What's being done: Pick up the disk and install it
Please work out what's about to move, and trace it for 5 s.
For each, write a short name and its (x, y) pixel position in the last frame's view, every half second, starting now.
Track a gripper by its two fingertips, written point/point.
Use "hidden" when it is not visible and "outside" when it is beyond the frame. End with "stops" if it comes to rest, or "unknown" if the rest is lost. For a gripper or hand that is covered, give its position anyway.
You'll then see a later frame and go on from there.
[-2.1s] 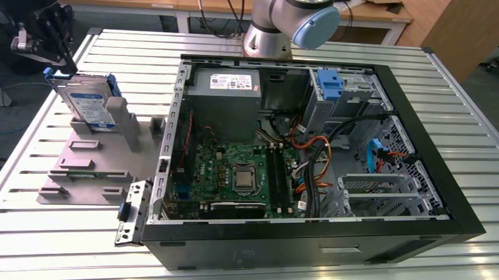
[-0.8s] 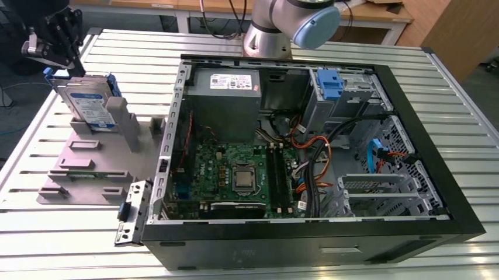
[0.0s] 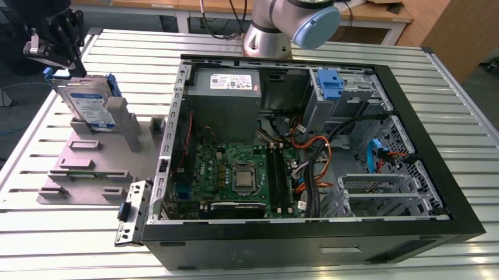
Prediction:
black robot gripper: (79, 77)/(80, 75) (77, 79)/(81, 72) (75, 81)/(82, 69) (73, 83)/(84, 66) (72, 84)/(84, 65) (72, 84)/(84, 65) (73, 87)/(86, 67) (75, 89)/(88, 70) (76, 91)/(89, 72) (78, 94)/(90, 75) (79, 97)/(91, 78)

